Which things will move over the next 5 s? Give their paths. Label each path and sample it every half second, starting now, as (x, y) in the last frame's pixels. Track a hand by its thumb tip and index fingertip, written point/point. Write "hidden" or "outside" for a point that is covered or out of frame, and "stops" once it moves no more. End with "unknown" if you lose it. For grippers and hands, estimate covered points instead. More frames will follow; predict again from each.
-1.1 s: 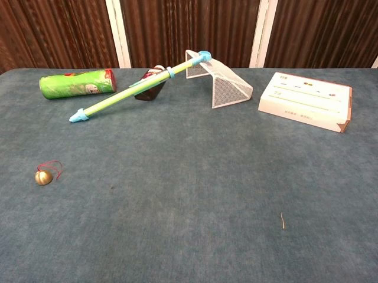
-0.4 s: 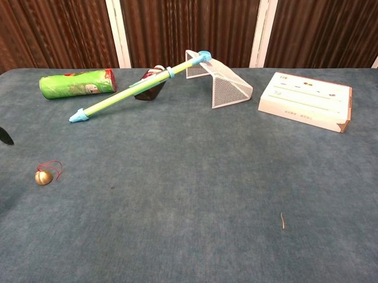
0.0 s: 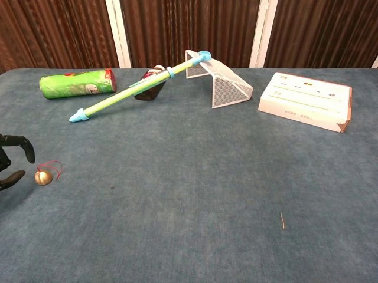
small brass bell with red string: (44, 177) (44, 177) (44, 177) (44, 177) (45, 177) (46, 176) (45, 168) (41, 158) (44, 164) (48, 174) (49, 177)
black five-fingered robot hand: (24, 172)/(32, 162) (30, 172)/(35, 166) (37, 173)/(40, 168) (38, 174)/(40, 170) (40, 173)/(41, 169) (41, 172)/(41, 168) (38, 163)/(37, 160) (34, 153)/(33, 150) (38, 159)/(37, 156) (32, 145)/(25, 131) (18, 111)/(0, 83)

